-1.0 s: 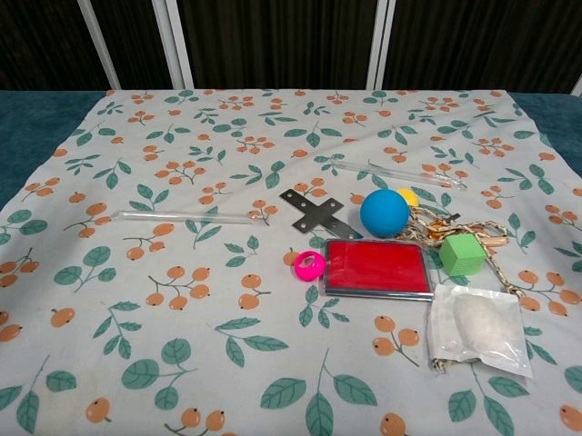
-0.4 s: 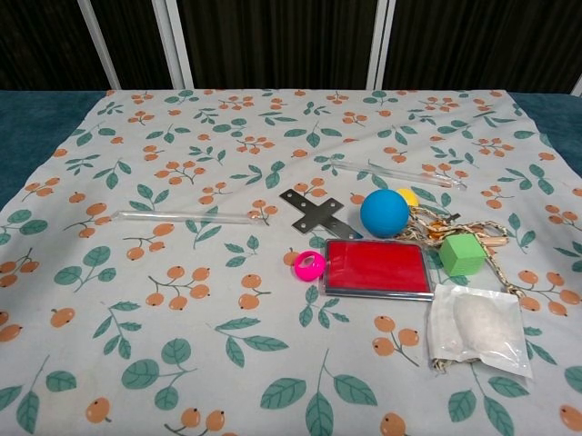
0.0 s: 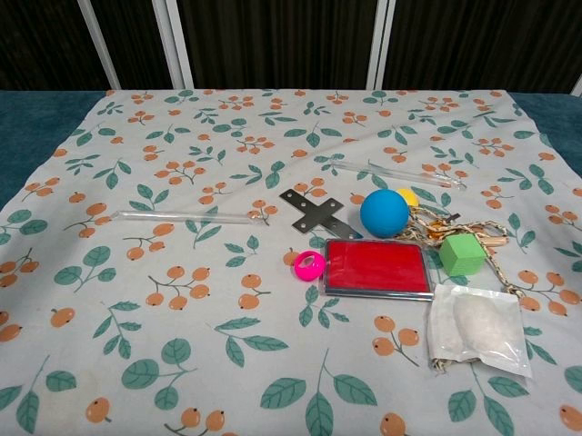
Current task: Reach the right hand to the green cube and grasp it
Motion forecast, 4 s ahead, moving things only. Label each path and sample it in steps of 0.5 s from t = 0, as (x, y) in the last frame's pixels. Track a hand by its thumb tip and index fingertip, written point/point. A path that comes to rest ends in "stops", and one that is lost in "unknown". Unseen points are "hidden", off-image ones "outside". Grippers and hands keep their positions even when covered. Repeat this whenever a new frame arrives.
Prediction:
green cube: (462, 254) (462, 254) (462, 254) (462, 255) (463, 258) (464, 258) (458, 247) (426, 177) (429, 44)
right robot hand: outside (580, 238)/(566, 172) (514, 273)/(474, 205) (486, 282)/(454, 229) (471, 277)/(445, 236) (463, 270)/(442, 238) (456, 258)/(439, 231) (424, 182)/(411, 159) (434, 42)/(420, 25)

